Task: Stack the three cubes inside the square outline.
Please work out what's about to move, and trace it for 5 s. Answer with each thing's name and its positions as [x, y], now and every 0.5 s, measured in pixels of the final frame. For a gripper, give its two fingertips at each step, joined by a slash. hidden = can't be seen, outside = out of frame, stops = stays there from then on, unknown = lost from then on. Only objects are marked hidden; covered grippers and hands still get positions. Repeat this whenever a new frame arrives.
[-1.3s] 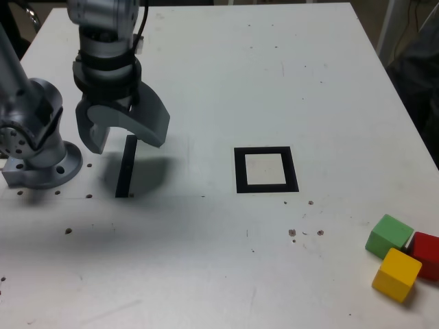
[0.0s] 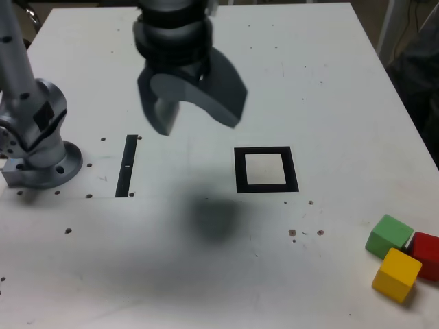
gripper: [236, 140]/[171, 126] [296, 157]/[224, 137] [342, 198]/[262, 172] [383, 224]/[299, 196] [417, 249]/[327, 216] [422, 265]/[340, 215] outside/[388, 200] outside/[413, 203] outside/[433, 220] outside/[434, 216] outside/[431, 220]

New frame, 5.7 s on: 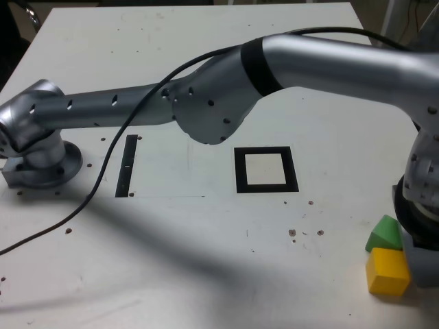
red cube: hidden hidden hidden hidden [382, 176] [333, 163] [283, 151] [262, 150] [262, 154] [263, 158] [265, 163]
gripper: [437, 288]/[424, 230] [436, 277]/[426, 234] [437, 270]/[429, 240] outside/[433, 222] [396, 174]/[371, 154] [304, 126]/[282, 118] [278, 137]/[261, 132] [268, 151]/[249, 144] [268, 155]/[248, 148] [270, 160]/[249, 152] [281, 164]/[248, 151]

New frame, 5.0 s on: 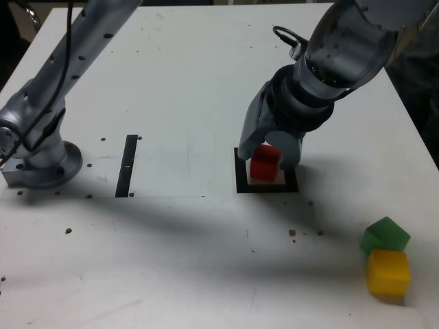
yellow cube: [388, 272] [388, 272] [388, 272] [388, 272] [388, 272] [388, 272] [388, 272] [388, 273] [383, 272] [375, 269] [375, 269]
gripper: [281, 164]/[248, 151] [294, 166]/[244, 146] [342, 136]/[277, 123] [370, 176]/[292, 169] [426, 239]/[337, 234] [428, 280]/[345, 269] [414, 289]/[344, 276] [407, 301]/[348, 288] [405, 300]/[354, 289] [396, 293]/[352, 283] [378, 250]/[348, 245]

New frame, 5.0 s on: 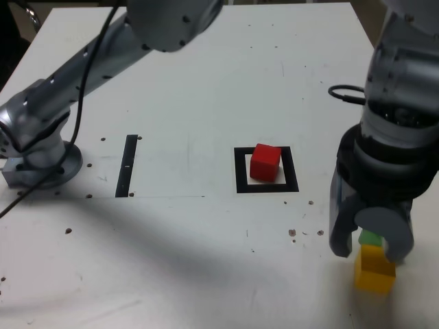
yellow cube: [375, 269] [375, 269] [375, 269] [376, 270] [376, 270] [371, 254] [364, 234] [309, 168] [270, 126] [267, 131] [267, 138]
gripper: [378, 250]/[348, 245] outside/[364, 252] [422, 288]/[342, 267] [413, 304]/[345, 284] [388, 285]/[351, 274] [374, 280]/[356, 274] [370, 263]/[353, 258] [313, 174]/[294, 170] [268, 136]/[251, 132] [267, 146]/[251, 143] [275, 156]/[259, 153]

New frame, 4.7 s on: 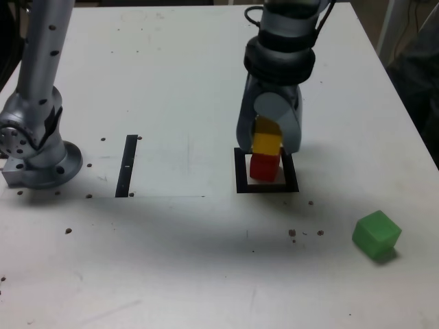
gripper: [270, 150]/[254, 147] [272, 157]/[256, 154] [275, 158]/[255, 154] [306, 163]/[250, 151] [308, 139]/[244, 128] [352, 129]/[277, 116] [397, 174]/[317, 153] [381, 212]/[312, 186] [401, 226]/[331, 200] [411, 252]/[342, 224] [412, 264]/[350, 239]

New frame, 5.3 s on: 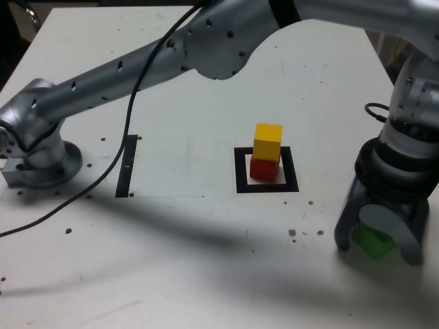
green cube: [375, 235] [377, 234] [375, 218] [344, 168] [286, 102] [276, 111] [268, 118] [269, 120] [271, 122] stops
gripper: [392, 262]/[351, 245] [385, 254]/[357, 243] [381, 241]/[359, 232] [351, 187]/[328, 180] [294, 116]/[273, 110] [276, 126]/[257, 120] [273, 133]/[254, 127] [276, 136]/[253, 129] [308, 147]/[251, 129] [306, 142]/[244, 123] [271, 103]/[205, 88]

